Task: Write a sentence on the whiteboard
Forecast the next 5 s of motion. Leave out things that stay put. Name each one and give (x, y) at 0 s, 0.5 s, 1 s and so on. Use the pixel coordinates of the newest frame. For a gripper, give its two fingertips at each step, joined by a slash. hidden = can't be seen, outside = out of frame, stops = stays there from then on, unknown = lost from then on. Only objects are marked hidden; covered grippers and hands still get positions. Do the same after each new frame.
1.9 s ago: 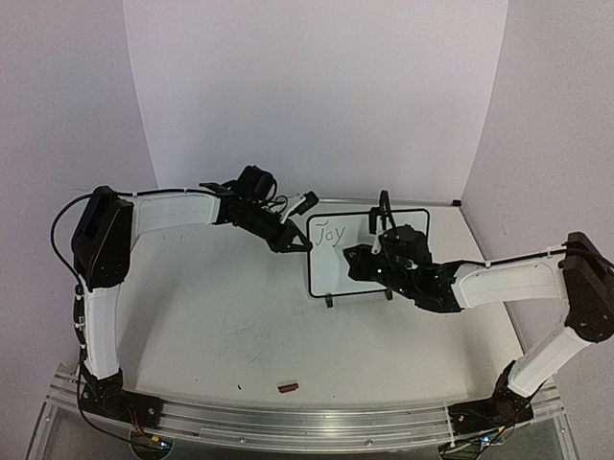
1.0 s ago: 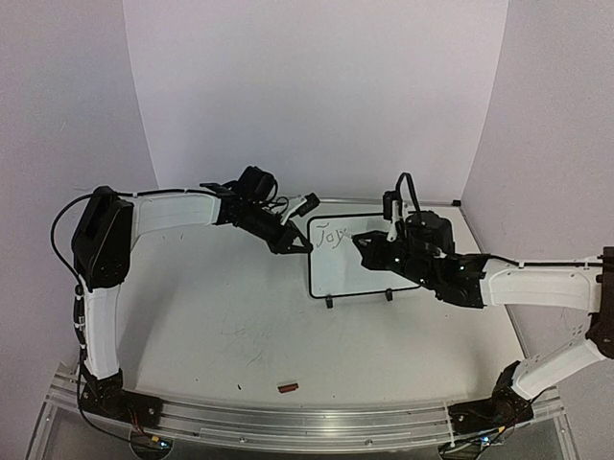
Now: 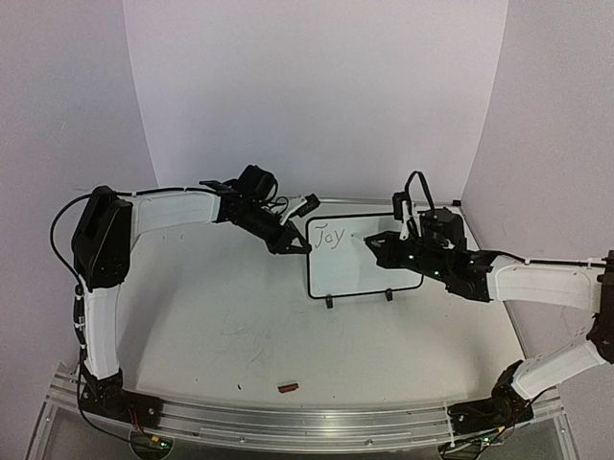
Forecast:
white marker pen: (369, 241) (379, 238) (381, 238) (380, 239) (382, 253) (380, 244) (379, 237) (382, 236) (387, 235) (387, 242) (384, 250)
right gripper: (365, 241)/(366, 238) (374, 238)/(376, 234) (376, 239)/(378, 234) (375, 240)/(377, 236) (377, 254)/(379, 250) (376, 245)/(378, 241) (375, 238)/(377, 233) (377, 237)/(379, 232) (383, 236)/(385, 231) (382, 242)/(384, 238) (379, 250)/(381, 246)

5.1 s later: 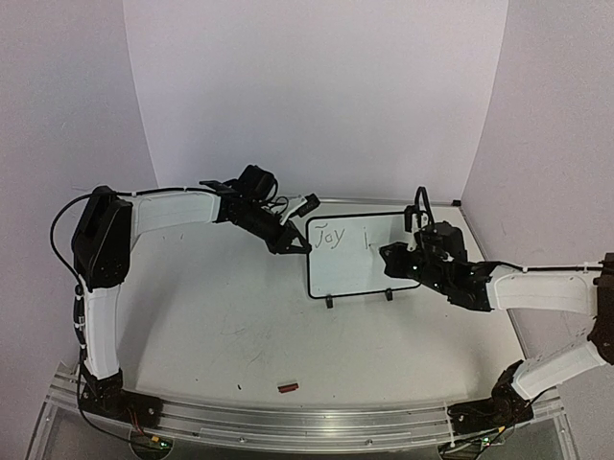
white marker pen: (384, 251) (385, 242) (391, 234) (392, 243) (393, 250) (393, 247) (387, 250) (365, 263) (336, 275) (328, 272) (329, 275)
right gripper: (379, 251)/(381, 247) (380, 243)/(382, 239) (388, 235)/(390, 230) (388, 244)/(390, 240) (388, 251)/(390, 247) (388, 248)/(390, 243) (382, 251)/(383, 246) (360, 264)/(361, 260) (331, 277)/(332, 273) (323, 272)/(325, 269) (323, 275)/(325, 271)

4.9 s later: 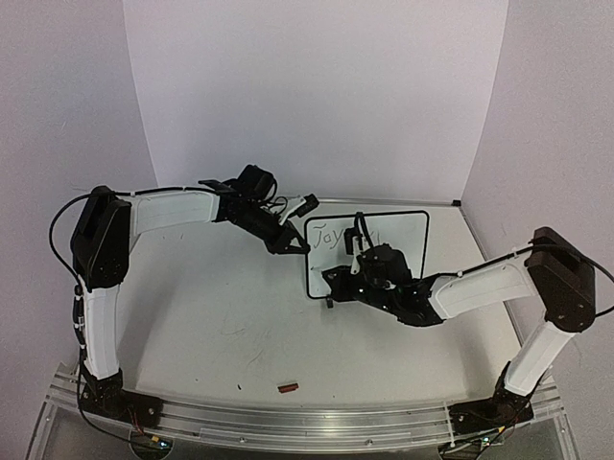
white marker pen: (327, 275) (335, 273) (334, 268) (331, 265) (331, 269) (329, 281) (334, 285) (337, 275) (339, 276) (335, 278) (336, 282)
right gripper: (321, 275)/(323, 271) (330, 273)/(332, 269) (329, 268)/(331, 265) (326, 266)/(328, 261) (326, 270)/(328, 266) (324, 282)/(326, 278) (330, 286)/(331, 282) (333, 276)/(334, 272) (334, 276)/(336, 272) (331, 278)/(333, 275) (331, 283)/(333, 279)

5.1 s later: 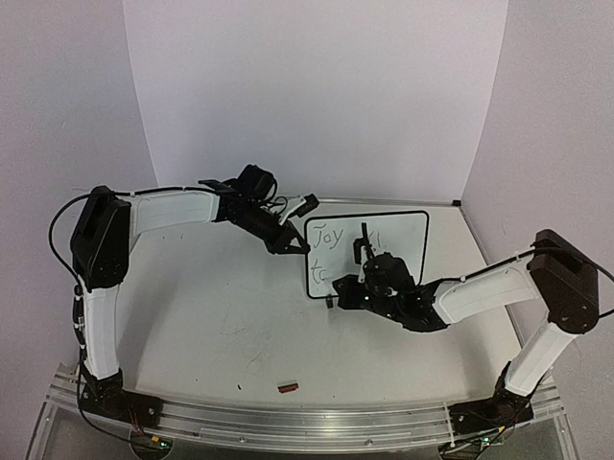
white marker pen: (337, 284) (339, 279) (339, 274) (341, 266) (352, 272) (351, 274) (349, 272) (344, 276) (347, 274) (350, 273) (348, 285)
right gripper: (332, 285)/(334, 281) (334, 279)/(336, 275) (333, 274)/(335, 270) (337, 267)/(338, 262) (347, 273)/(348, 269) (346, 275)/(348, 271) (344, 273)/(346, 270) (339, 277)/(341, 273) (342, 275)/(344, 271) (345, 274)/(347, 269) (343, 287)/(344, 283)

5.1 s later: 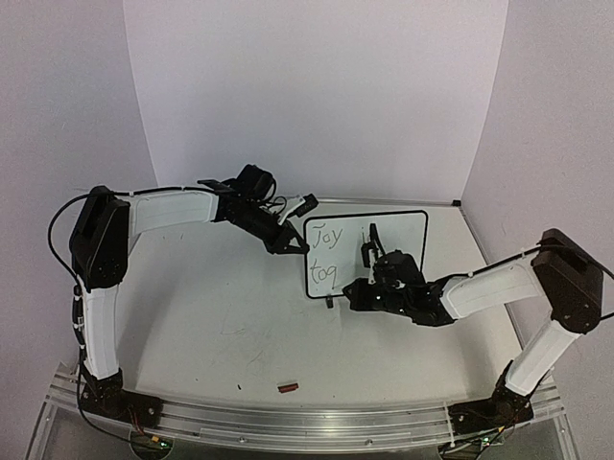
white marker pen: (347, 289) (342, 288) (353, 273) (354, 276) (354, 275) (358, 273) (356, 273) (353, 276) (352, 279) (354, 281) (360, 279)
right gripper: (342, 291)/(343, 287) (336, 290)/(338, 286) (348, 274)/(350, 270) (349, 277)/(351, 273) (350, 276)/(351, 271) (353, 274)/(355, 270) (351, 273)/(353, 269) (348, 276)/(350, 272) (347, 280)/(349, 276) (349, 282)/(351, 278) (355, 280)/(357, 276)

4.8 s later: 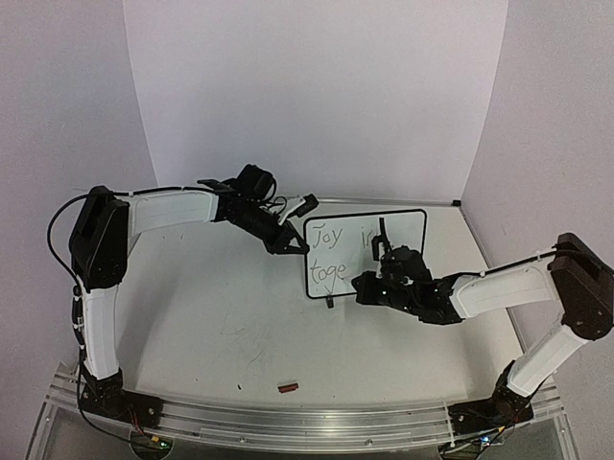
white marker pen: (356, 282) (366, 274) (363, 277) (361, 278) (360, 277) (362, 275) (369, 269) (370, 269) (366, 271) (365, 278) (368, 281)
right gripper: (351, 283)/(353, 279) (360, 275)/(362, 271) (357, 278)/(359, 274) (355, 279)/(357, 275) (355, 278)/(357, 274) (358, 276)/(360, 272) (364, 270)/(366, 267) (365, 270)/(367, 266) (361, 272)/(363, 268) (360, 278)/(362, 274) (364, 282)/(366, 277)

